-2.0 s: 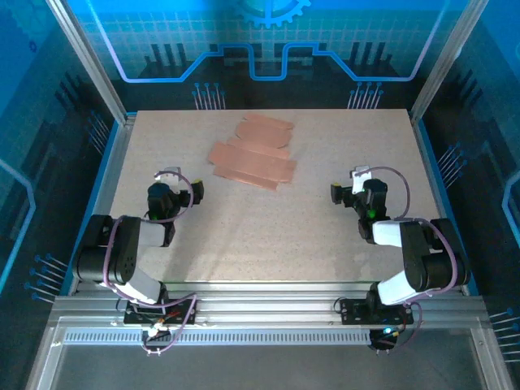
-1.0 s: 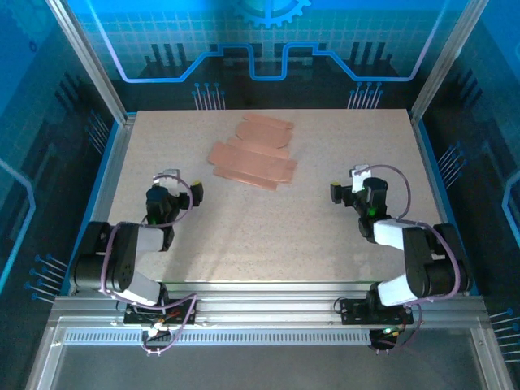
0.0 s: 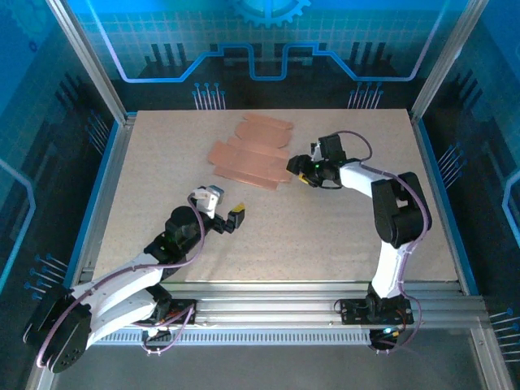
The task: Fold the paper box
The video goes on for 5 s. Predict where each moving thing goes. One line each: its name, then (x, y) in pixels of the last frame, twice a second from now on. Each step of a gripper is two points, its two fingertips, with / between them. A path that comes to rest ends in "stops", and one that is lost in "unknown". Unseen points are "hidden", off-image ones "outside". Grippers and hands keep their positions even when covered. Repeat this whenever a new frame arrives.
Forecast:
pink cardboard box blank: (257, 153) (257, 153) (259, 157) (268, 173) (280, 190) (286, 193) (284, 192) (276, 188) (275, 188) (275, 188) (272, 193)
robot's left gripper: (215, 190)/(241, 204) (215, 191)/(241, 205) (215, 192)/(241, 206) (193, 183)/(220, 183) (199, 192)/(224, 186) (216, 198)/(238, 192) (228, 198)/(246, 193) (218, 192)/(238, 188) (221, 177)/(244, 176) (247, 159)/(260, 159) (237, 174)/(246, 170)
robot's right gripper: (288, 169)/(298, 177) (285, 171)/(291, 176) (288, 173)/(288, 173) (304, 184)/(304, 184) (324, 212)/(325, 212) (326, 217)/(326, 217) (321, 216)/(321, 216) (318, 188)/(318, 188) (313, 178)/(334, 173) (295, 218)/(312, 225) (285, 209)/(300, 218)

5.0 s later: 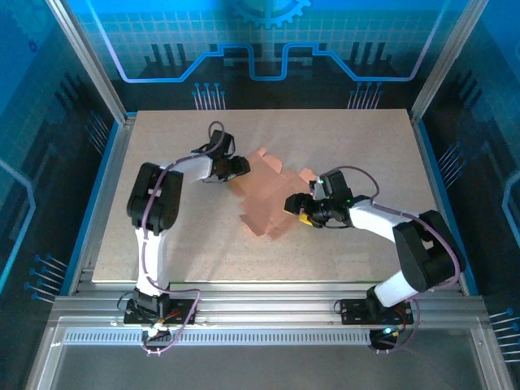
pink cardboard box blank: (272, 193) (264, 205) (262, 199) (262, 199) (263, 198) (263, 196) (265, 196) (269, 197) (273, 199) (279, 198) (277, 202)
robot's left gripper: (236, 174)/(246, 171) (219, 205)/(230, 197) (230, 210)/(245, 203) (234, 195)/(239, 194) (236, 202)/(236, 202) (238, 200)/(238, 200) (238, 201)/(238, 201) (237, 203)/(246, 201) (209, 190)/(231, 183) (204, 195)/(227, 186) (219, 177)/(241, 173)
robot's right gripper: (285, 208)/(299, 217) (274, 186)/(289, 194) (267, 174)/(283, 179) (300, 183)/(315, 190) (295, 193)/(309, 201) (290, 193)/(299, 199) (297, 196)/(300, 197) (299, 197)/(299, 197) (309, 187)/(309, 187) (311, 177)/(311, 176) (304, 179)/(304, 179)

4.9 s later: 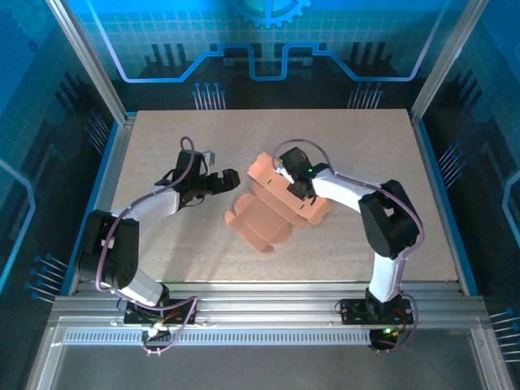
pink cardboard box blank: (278, 202) (275, 204) (272, 207) (274, 212) (274, 212) (276, 209) (274, 202) (267, 198) (264, 194) (262, 190) (262, 189)
robot's left gripper: (214, 186)/(236, 179) (242, 146)/(255, 156) (258, 153)/(261, 164) (263, 159)/(264, 168) (271, 156)/(272, 171) (268, 168)/(269, 172) (270, 163)/(272, 167) (271, 161)/(272, 162) (275, 159)/(277, 159) (279, 159)/(281, 159) (271, 163)/(285, 165)
robot's right gripper: (305, 181)/(305, 181) (301, 181)/(301, 181) (297, 182)/(298, 182) (299, 186)/(299, 186) (298, 186)/(298, 186) (300, 182)/(300, 182) (300, 177)/(301, 177) (299, 178)/(299, 177) (298, 176)/(298, 176) (294, 177)/(294, 177) (295, 179)/(295, 179)

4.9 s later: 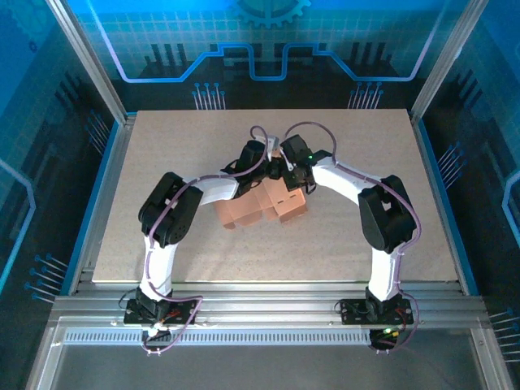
robot's left gripper: (277, 161)/(287, 163) (244, 139)/(264, 142) (265, 152)/(268, 152) (275, 158)/(279, 159) (277, 159)/(281, 160) (251, 155)/(266, 155) (229, 154)/(246, 158) (239, 168)/(248, 171) (245, 161)/(247, 161) (244, 163)/(247, 165) (244, 165)/(247, 167)
robot's right gripper: (295, 179)/(295, 179) (300, 177)/(300, 177) (296, 177)/(296, 177) (293, 179)/(293, 179) (284, 182)/(284, 182) (292, 182)/(292, 182) (301, 178)/(301, 178) (305, 173)/(305, 172) stops

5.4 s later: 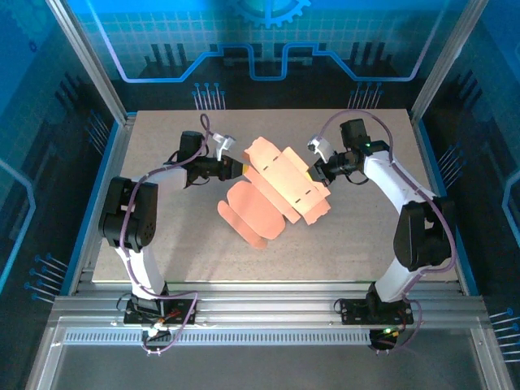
pink cardboard box blank: (275, 190) (272, 186) (271, 186) (276, 187) (277, 186) (277, 187) (275, 187) (274, 186) (272, 183) (278, 176) (282, 183)
robot's left gripper: (246, 167)/(248, 168) (245, 168)/(248, 170) (246, 167)/(248, 167) (253, 169)/(253, 170) (262, 172)/(262, 172) (268, 177)/(268, 177) (262, 171)/(262, 171) (267, 178)/(267, 178) (263, 171)/(264, 173) (267, 175)/(278, 188) (231, 144)/(249, 151)

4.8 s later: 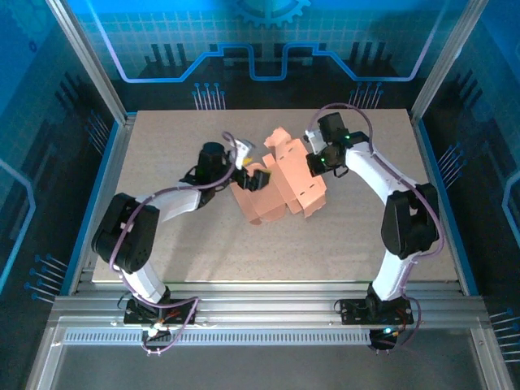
pink cardboard box blank: (279, 178) (285, 190) (287, 185) (290, 181) (282, 193) (279, 202) (280, 204) (279, 206) (275, 207) (277, 209) (279, 210)
robot's left gripper: (252, 159)/(270, 173) (227, 147)/(244, 151) (226, 153)/(244, 156) (224, 154)/(242, 156) (211, 160)/(230, 155) (197, 172)/(215, 162) (197, 177)/(216, 167) (202, 177)/(219, 167) (226, 173)/(238, 168) (237, 180)/(244, 177) (240, 189)/(247, 187)
robot's right gripper: (312, 167)/(312, 167) (311, 169)/(311, 169) (311, 168)/(311, 168) (307, 158)/(308, 158) (298, 167)/(298, 167) (285, 178)/(286, 177) (291, 178)/(291, 178) (286, 181)/(286, 181) (285, 181)/(285, 181) (286, 182)/(286, 182) (289, 182)/(289, 181)

